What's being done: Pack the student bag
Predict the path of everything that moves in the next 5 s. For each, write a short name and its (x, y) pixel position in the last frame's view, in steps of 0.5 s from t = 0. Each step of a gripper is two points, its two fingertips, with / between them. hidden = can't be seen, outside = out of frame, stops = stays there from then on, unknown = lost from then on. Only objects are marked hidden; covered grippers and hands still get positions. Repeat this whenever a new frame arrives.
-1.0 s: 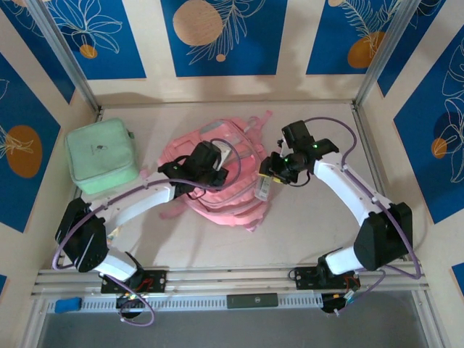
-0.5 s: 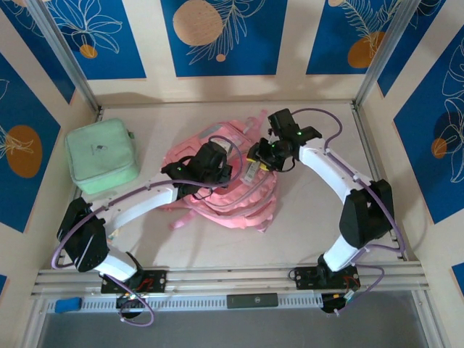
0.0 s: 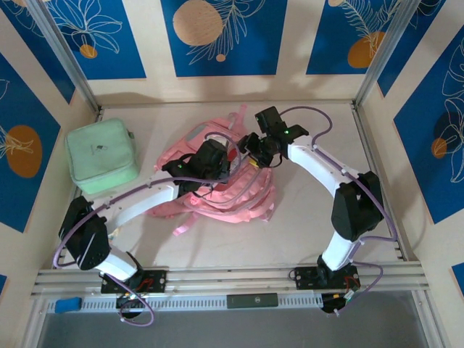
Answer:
robot's left gripper: (223, 166)/(224, 167) (226, 166)/(227, 167) (228, 168)/(229, 169) (238, 175)/(243, 175) (206, 181)/(222, 179) (200, 184)/(211, 178) (205, 181)/(208, 178) (206, 180)/(207, 179) (206, 178)/(207, 178) (202, 178)/(203, 177) (202, 174)/(202, 174)
robot's right gripper: (240, 152)/(251, 161) (251, 153)/(257, 158) (240, 163)/(240, 163) (268, 156)/(268, 156) (252, 184)/(259, 184) (229, 208)/(244, 206) (221, 200)/(233, 202) (221, 199)/(229, 200) (227, 198)/(228, 198) (241, 196)/(242, 196) (244, 196)/(244, 196)

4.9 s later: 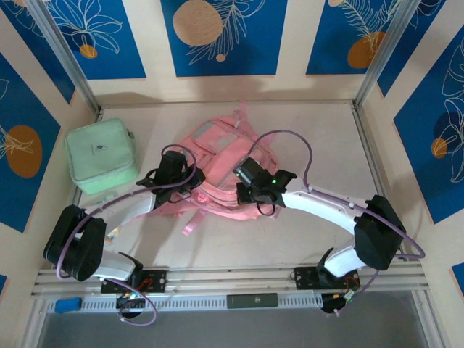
pink backpack: (222, 168) (235, 176) (234, 176) (227, 176) (223, 177) (223, 176) (223, 173) stops
robot's left gripper: (202, 175)/(202, 175) (197, 167)/(204, 162) (215, 192)/(220, 187) (197, 182)/(198, 182) (191, 186)/(200, 178) (197, 187)/(198, 185) (192, 177)/(193, 177) (167, 178)/(186, 170) (134, 182)/(159, 183) (139, 169)/(164, 171) (137, 166)/(162, 167)
robot's right gripper: (246, 192)/(246, 192) (232, 205)/(233, 205) (234, 205)/(234, 205) (260, 188)/(260, 188) (239, 200)/(239, 200) (245, 196)/(246, 196) (255, 179)/(255, 179) (272, 160)/(297, 163) (309, 176)/(333, 183) (294, 165)/(317, 164) (293, 164)/(316, 163)

